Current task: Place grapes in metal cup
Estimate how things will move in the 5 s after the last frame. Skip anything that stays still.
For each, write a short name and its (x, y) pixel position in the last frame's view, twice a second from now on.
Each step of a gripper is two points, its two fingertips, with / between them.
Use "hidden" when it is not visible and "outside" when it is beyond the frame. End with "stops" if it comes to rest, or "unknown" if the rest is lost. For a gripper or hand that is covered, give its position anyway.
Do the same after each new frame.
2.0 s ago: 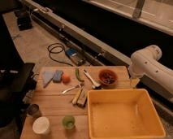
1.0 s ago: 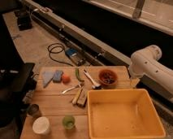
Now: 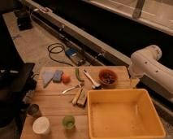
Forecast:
bunch of purple grapes: (108, 78) (108, 78) (108, 78) (108, 78) (108, 78) (108, 78) (108, 78) (108, 78) (108, 78) (108, 76) (109, 71)
robot's right gripper: (132, 86)/(128, 69) (130, 85)/(127, 68) (118, 80)/(113, 66) (116, 80)/(111, 66) (115, 80)/(111, 66) (114, 81)/(110, 68) (111, 81)/(107, 69) (108, 82)/(104, 71) (107, 81)/(105, 76) (108, 79)/(106, 75) (109, 71)/(108, 67)

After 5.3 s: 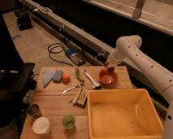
bunch of purple grapes: (110, 68) (102, 67) (96, 67) (94, 67) (76, 70) (57, 78) (49, 84) (42, 88) (31, 93) (21, 98) (18, 104)
robot's right gripper: (108, 67)/(107, 63) (95, 66)/(93, 61) (95, 66)/(93, 61) (92, 66)/(90, 61) (76, 67)/(73, 63) (56, 77)/(51, 73) (49, 84)/(44, 81) (49, 85)/(43, 82) (35, 87)/(28, 85) (20, 95)/(13, 94) (20, 104)/(13, 102)

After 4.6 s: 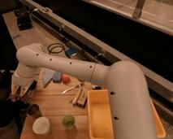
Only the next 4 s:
bunch of purple grapes: (18, 99) (18, 105) (21, 108) (24, 109) (27, 110) (28, 110) (30, 111) (31, 111) (32, 110)
robot's right gripper: (20, 96)/(12, 95) (20, 104)/(13, 103) (22, 107)/(15, 105) (25, 108)/(18, 106) (28, 108)/(21, 106) (28, 108)/(22, 106) (30, 110)/(24, 106) (38, 112)/(22, 101) (40, 112)/(22, 100)

